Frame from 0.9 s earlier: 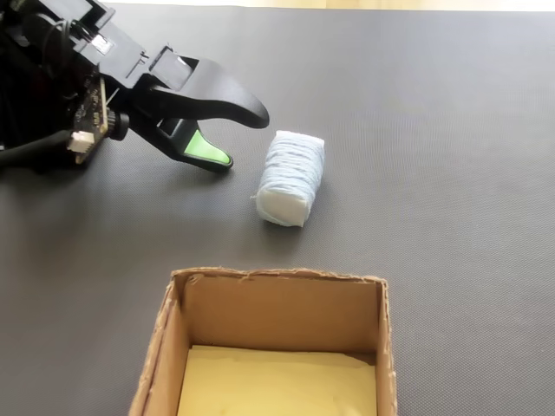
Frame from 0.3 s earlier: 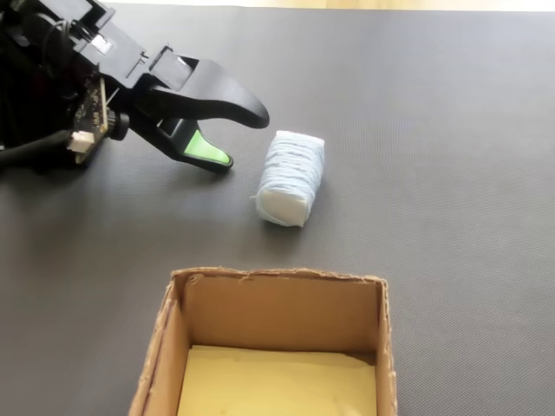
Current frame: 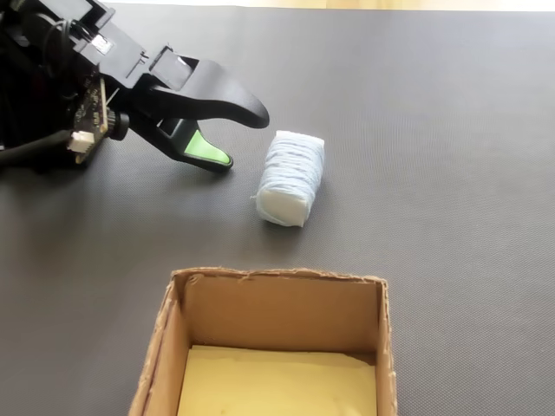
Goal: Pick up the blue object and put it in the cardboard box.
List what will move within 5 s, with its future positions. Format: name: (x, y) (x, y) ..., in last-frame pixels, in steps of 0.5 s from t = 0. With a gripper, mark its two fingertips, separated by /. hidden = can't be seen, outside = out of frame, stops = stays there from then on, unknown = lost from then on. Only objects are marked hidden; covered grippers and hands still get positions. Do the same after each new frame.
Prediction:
light blue yarn spool: (290, 179) (290, 179) (290, 179) (290, 179) (290, 179) (302, 185) (295, 170) (292, 153) (271, 253) (289, 383) hidden
black robot gripper: (265, 122)/(230, 165) (267, 121)/(233, 165) (271, 122)/(237, 165) (297, 126)/(251, 160) (317, 160)/(259, 178) (348, 170)/(290, 183) (328, 154)/(286, 172) (323, 131)/(284, 162) (305, 245)/(278, 250) (299, 289)/(276, 294) (322, 224)/(297, 250)

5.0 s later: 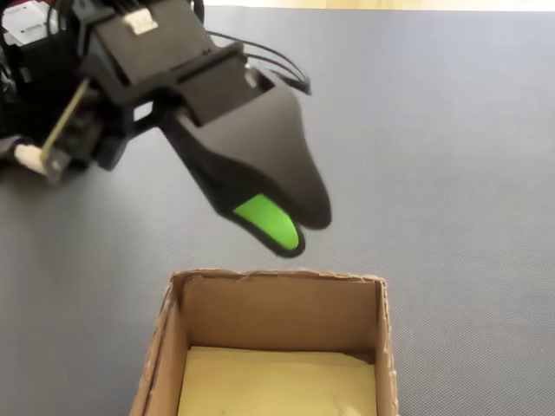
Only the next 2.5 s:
black robot gripper: (322, 224)/(297, 250) (377, 40)/(337, 103) (310, 62)/(271, 114) (272, 108)/(235, 152) stops

